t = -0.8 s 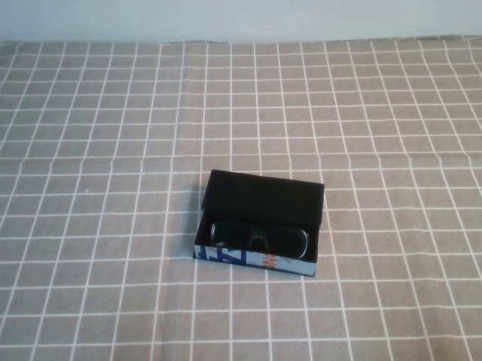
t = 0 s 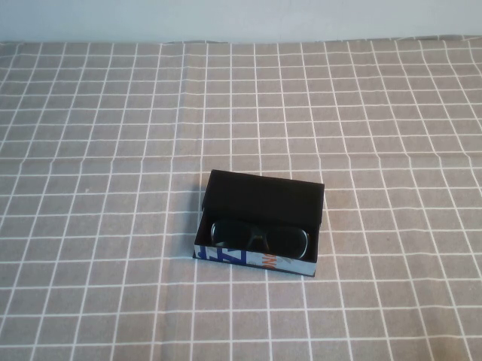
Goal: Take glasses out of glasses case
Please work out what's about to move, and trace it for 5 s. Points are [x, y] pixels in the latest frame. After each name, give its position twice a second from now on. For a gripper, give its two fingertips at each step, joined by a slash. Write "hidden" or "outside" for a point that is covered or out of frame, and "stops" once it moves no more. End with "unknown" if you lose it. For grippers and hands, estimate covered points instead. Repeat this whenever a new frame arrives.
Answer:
robot's right gripper: outside outside outside outside outside outside [339, 142]/[339, 142] [276, 200]/[278, 196] [256, 240]/[263, 222] [253, 244]/[261, 226] [256, 239]/[257, 237]

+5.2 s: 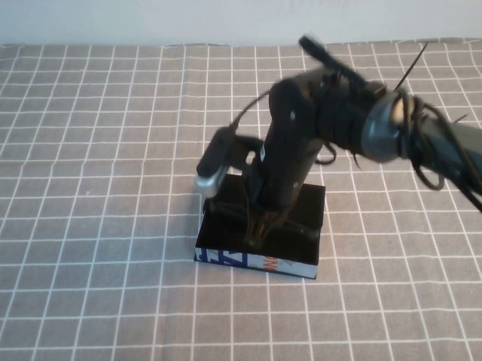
black-framed glasses: [261, 224] [326, 143] [361, 210] [368, 254] [364, 265] stops
robot's right gripper: [256, 228]/[256, 227] [320, 138]/[321, 137] [373, 215]/[375, 215] [365, 241]/[372, 241] [414, 170]/[416, 170] outside outside outside outside outside unknown

